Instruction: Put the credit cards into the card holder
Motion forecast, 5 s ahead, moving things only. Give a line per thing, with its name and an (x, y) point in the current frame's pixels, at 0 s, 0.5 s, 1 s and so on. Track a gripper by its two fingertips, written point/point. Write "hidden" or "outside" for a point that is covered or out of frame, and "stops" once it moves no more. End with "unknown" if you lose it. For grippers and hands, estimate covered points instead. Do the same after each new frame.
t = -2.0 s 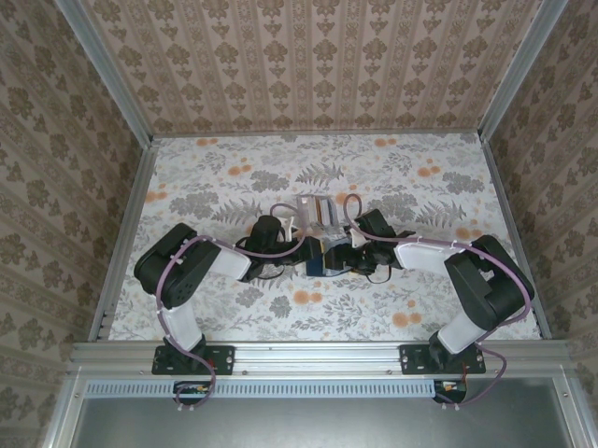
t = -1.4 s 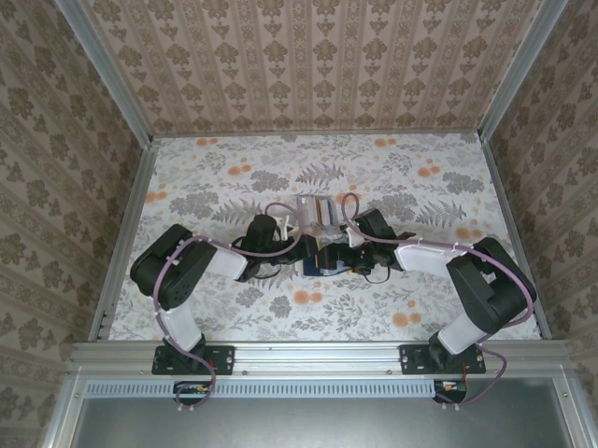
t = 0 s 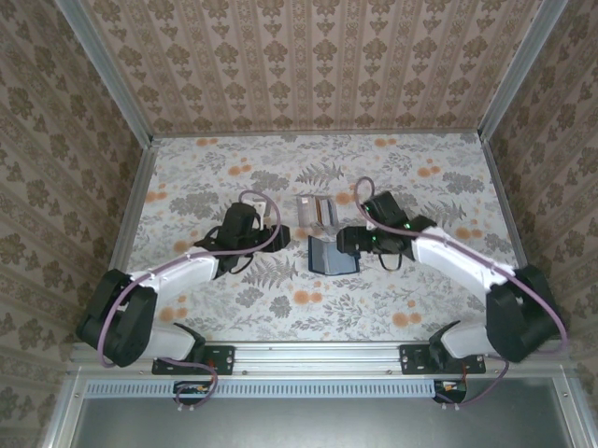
clear plastic card stand: (318, 214) (318, 214) (326, 214) (334, 214) (337, 214) stops
orange credit card: (319, 212) hidden hidden hidden hidden hidden (342, 260) (340, 264) (335, 264) (331, 262) (325, 254)
orange credit card: (318, 212) hidden hidden hidden hidden hidden (342, 211) stops
robot's left gripper: (270, 232)/(286, 232) (259, 239)/(280, 239) (249, 238)/(272, 238) (248, 237)/(270, 236) (246, 238)/(269, 237) (251, 237)/(274, 236) (281, 242)/(297, 246) (296, 243)/(305, 247) (298, 248)/(298, 248) stops
robot's right gripper: (342, 244)/(373, 244) (310, 214)/(342, 210) (317, 208)/(348, 202) (329, 200)/(353, 194) (333, 201)/(340, 199) (334, 202)/(335, 202) (351, 231)/(352, 231) (343, 259)/(343, 259) (338, 259)/(339, 260) (335, 257)/(335, 257) (329, 249)/(330, 249)

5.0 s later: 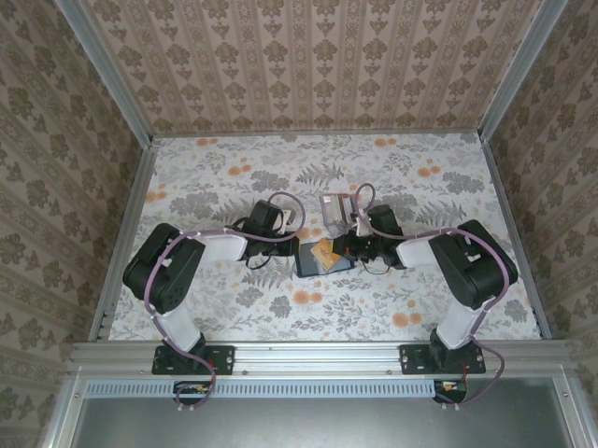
dark blue card holder wallet: (323, 258) (323, 259) (323, 260) (323, 260) (323, 260) (319, 260) (319, 260) (318, 260) (317, 260) (308, 258) (301, 257)
orange credit card: (325, 254) (321, 259) (318, 260) (314, 260) (310, 259) (307, 260) (306, 260) (305, 260) (304, 260) (294, 259) (288, 258)
robot's left gripper: (297, 246)/(297, 246) (293, 248)/(293, 248) (293, 248)/(293, 248) (297, 248)/(297, 248) (297, 246)/(297, 246) (292, 248)/(292, 248) (291, 248)/(291, 248) (290, 248)/(290, 248) (289, 248)/(289, 248) (282, 248)/(282, 248) (267, 245)/(267, 245)
robot's right gripper: (329, 249)/(330, 249) (320, 253)/(325, 255) (326, 260)/(327, 260) (326, 257)/(326, 257) (316, 258)/(319, 260) (325, 259)/(335, 261) (333, 266)/(347, 267) (329, 267)/(338, 267) (328, 265)/(335, 265) (311, 259)/(319, 258) (307, 258)/(309, 258)

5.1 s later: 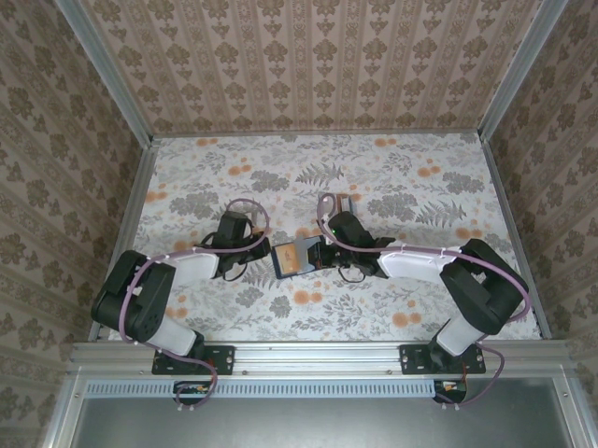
clear plastic card stand: (338, 213) (338, 213) (338, 213) hidden hidden (338, 213) (338, 213) (342, 213) (345, 213) (352, 212) (353, 212)
orange credit card: (288, 258) (287, 258) hidden hidden (300, 267) stops
robot's left gripper: (267, 245)/(267, 245) (265, 245)/(265, 245) (266, 246)/(266, 246) (265, 245)/(265, 245) (264, 246)/(266, 245) (256, 245)/(269, 241) (253, 245)/(268, 241) (253, 245)/(268, 241) (253, 246)/(269, 242) (256, 246)/(272, 242) (278, 242)/(292, 244)
robot's right gripper: (308, 256)/(309, 256) (316, 252)/(316, 252) (311, 254)/(311, 254) (295, 282)/(302, 276) (306, 242)/(317, 237) (315, 203)/(339, 196) (328, 209)/(350, 203) (338, 209)/(356, 202) (347, 204)/(351, 202) (342, 203)/(343, 202) (331, 240)/(331, 239)

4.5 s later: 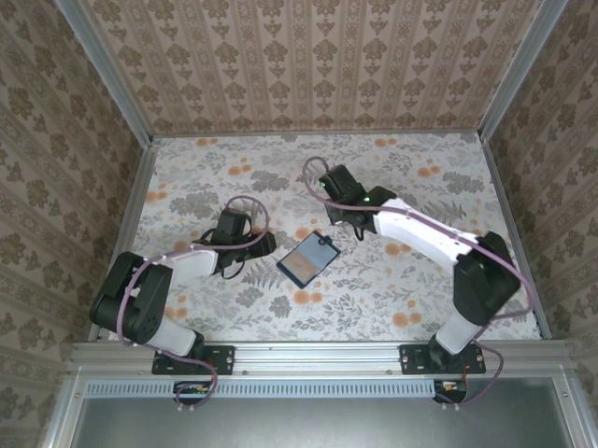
dark blue card holder wallet: (308, 259) (307, 261) (306, 262) (306, 262) (306, 262) (306, 262) (303, 263) (300, 265) (299, 260) (297, 255) (292, 261)
orange credit card: (300, 267) (298, 267) (296, 266) (295, 266) (295, 266) (295, 266) (292, 268) (289, 269) (289, 266) (287, 262) (278, 263)
orange credit card: hidden hidden hidden (317, 275) (317, 263) (317, 256) (314, 258) (311, 260) (309, 258) (305, 254) (301, 258)
robot's left gripper: (256, 246)/(272, 242) (278, 242)/(292, 244) (258, 241)/(275, 239) (253, 247)/(269, 243) (260, 250)/(271, 247) (264, 247)/(269, 246) (271, 245)/(271, 245) (273, 260)/(276, 260) (273, 273)/(273, 273) (275, 269)/(275, 269) (261, 264)/(261, 264)
robot's right gripper: (342, 203)/(343, 202) (331, 239)/(331, 239) (327, 259)/(328, 258) (319, 273)/(319, 273) (317, 254)/(317, 254) (324, 250)/(324, 250) (319, 253)/(319, 253) (317, 254)/(318, 254) (317, 256)/(317, 256) (312, 250)/(312, 250) (307, 253)/(307, 253)

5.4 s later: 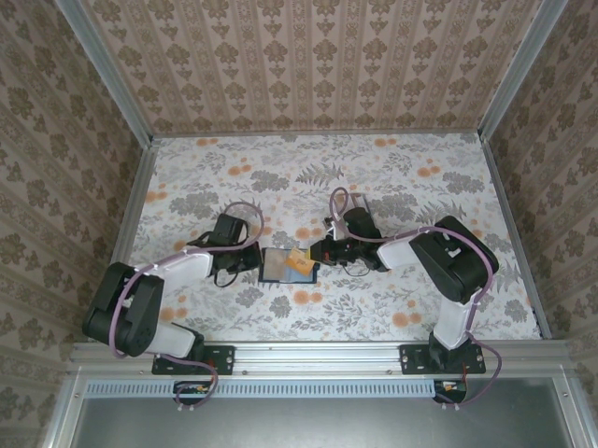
orange credit card: (300, 261) (298, 257) (295, 256) (293, 255) (292, 256) (290, 257) (288, 258) (284, 259) (280, 260) (279, 263) (277, 264)
robot's right gripper: (306, 256)/(306, 256) (304, 252)/(304, 253) (301, 251)/(301, 251) (300, 251)/(300, 251) (299, 254)/(299, 254) (293, 259)/(294, 260) (296, 256)/(297, 256) (292, 258)/(292, 258) (287, 259)/(290, 261) (290, 264)/(296, 264) (288, 266)/(290, 266)

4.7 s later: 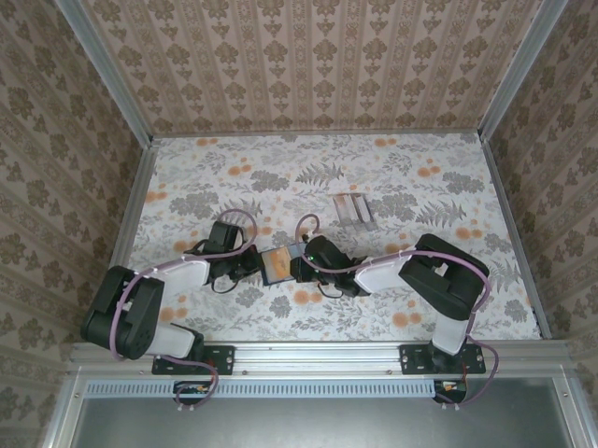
robot's left gripper: (262, 265)/(262, 265) (264, 263)/(264, 263) (262, 264)/(264, 264) (260, 265)/(263, 263) (248, 239)/(256, 237) (242, 243)/(249, 241) stops
robot's right gripper: (292, 266)/(295, 266) (286, 268)/(290, 268) (287, 268)/(294, 267) (277, 270)/(286, 269) (297, 261)/(311, 259) (305, 271)/(315, 270) (304, 269)/(309, 268) (303, 268)/(313, 267) (302, 270)/(309, 269) (294, 267)/(300, 266) (282, 263)/(290, 263)

